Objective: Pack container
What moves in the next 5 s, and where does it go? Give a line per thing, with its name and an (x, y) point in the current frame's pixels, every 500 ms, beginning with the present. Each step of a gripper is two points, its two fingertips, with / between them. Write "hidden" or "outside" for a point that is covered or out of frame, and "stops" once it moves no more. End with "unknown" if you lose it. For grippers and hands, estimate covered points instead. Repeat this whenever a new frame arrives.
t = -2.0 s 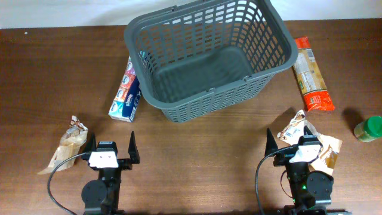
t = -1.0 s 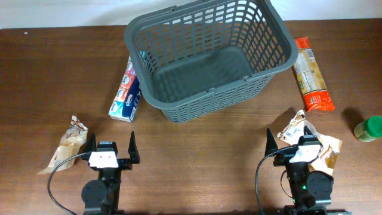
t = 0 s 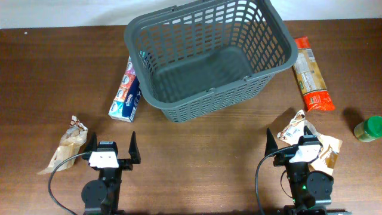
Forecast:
robot's left gripper: (99, 134)/(131, 133) (129, 132)/(158, 145) (138, 133)/(165, 157) (115, 123)/(154, 157) (107, 98)/(144, 122) (134, 91)/(167, 114) (190, 123)/(220, 155) (196, 128)/(224, 158) (200, 142)/(226, 173) (205, 145)/(205, 145) (212, 142)/(212, 142)
robot's right gripper: (272, 130)/(303, 127) (272, 129)/(300, 128) (266, 130)/(292, 127) (290, 132)/(323, 132) (312, 108)/(351, 111) (295, 67)/(333, 71) (281, 53)/(316, 56) (279, 49)/(314, 51) (263, 30)/(293, 31) (253, 53)/(261, 52) (267, 49)/(267, 49)

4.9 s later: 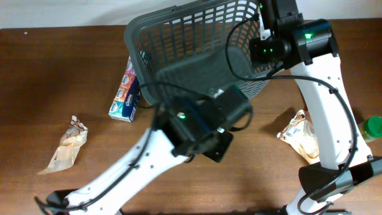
robot's left gripper: (212, 143)/(212, 143) (210, 136)/(210, 136) (209, 124)/(209, 124) (200, 116)/(200, 116) (200, 119)/(200, 119) (202, 118)/(202, 118) (192, 114)/(192, 114) (191, 111)/(191, 111) (182, 106)/(182, 106) (174, 103)/(174, 103) (166, 100)/(166, 100)
robot's right gripper: (266, 51)/(266, 51) (264, 44)/(264, 44) (264, 50)/(264, 50) (279, 52)/(279, 52) (274, 55)/(274, 55) (274, 57)/(274, 57) (274, 59)/(274, 59) (274, 60)/(274, 60) (275, 62)/(275, 62) (275, 67)/(275, 67) (276, 71)/(276, 71)

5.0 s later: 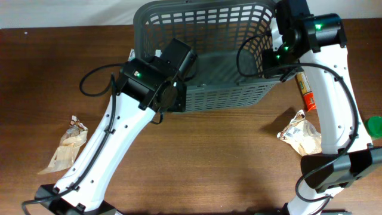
robot's left gripper: (166, 100)/(166, 100) (164, 99)/(164, 99) (162, 98)/(162, 98) (160, 95)/(160, 95) (159, 95)/(159, 95) (132, 102)/(135, 101) (58, 129)/(104, 120) (30, 133)/(78, 117) (41, 132)/(88, 118) stops
robot's right gripper: (276, 71)/(276, 71) (275, 72)/(275, 72) (274, 73)/(274, 73) (275, 74)/(275, 74) (274, 68)/(274, 68) (295, 38)/(295, 38) (327, 37)/(372, 46) (381, 97)/outside (371, 102)/outside (364, 103)/outside outside

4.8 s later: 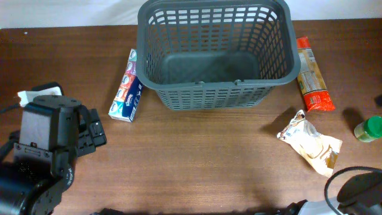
robot's right gripper: (381, 111)/outside (381, 110)/outside (376, 111)/outside (372, 115)/outside (374, 120)/outside (372, 115)/outside (365, 122)/(377, 147) (364, 123)/(376, 148) (365, 122)/(377, 147) (366, 120)/(378, 146) (361, 124)/(373, 149)

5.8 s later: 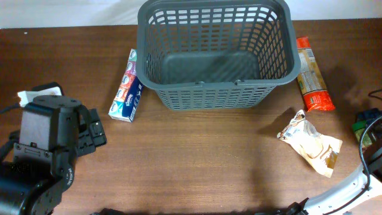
green-lidded jar: (366, 134) (366, 134) (366, 134) (366, 134) (366, 134) (366, 134) (364, 134) (379, 93) (360, 48) (308, 45) (255, 42)
robot's right gripper: (357, 127)/(370, 152) (358, 126)/(371, 150) (358, 125)/(372, 149) (356, 126)/(371, 149) (357, 127)/(370, 148) (358, 128)/(369, 147) (356, 129)/(367, 147) outside (344, 2)/(366, 19) (253, 18)/(280, 12) (245, 35)/(270, 33)

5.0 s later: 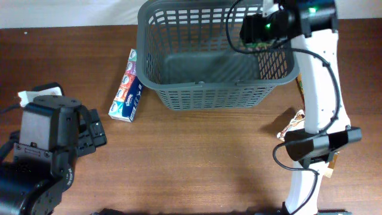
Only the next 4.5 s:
green-lidded jar: (255, 42) (252, 54) (248, 66) (245, 79) stops
robot's right gripper: (245, 35)/(270, 33) (240, 52)/(263, 52) (236, 68)/(257, 68) (232, 78)/(252, 78) (230, 83)/(255, 82) (230, 68)/(257, 68) (274, 16)/(310, 20) outside (350, 71)/outside (336, 65)/(368, 65)

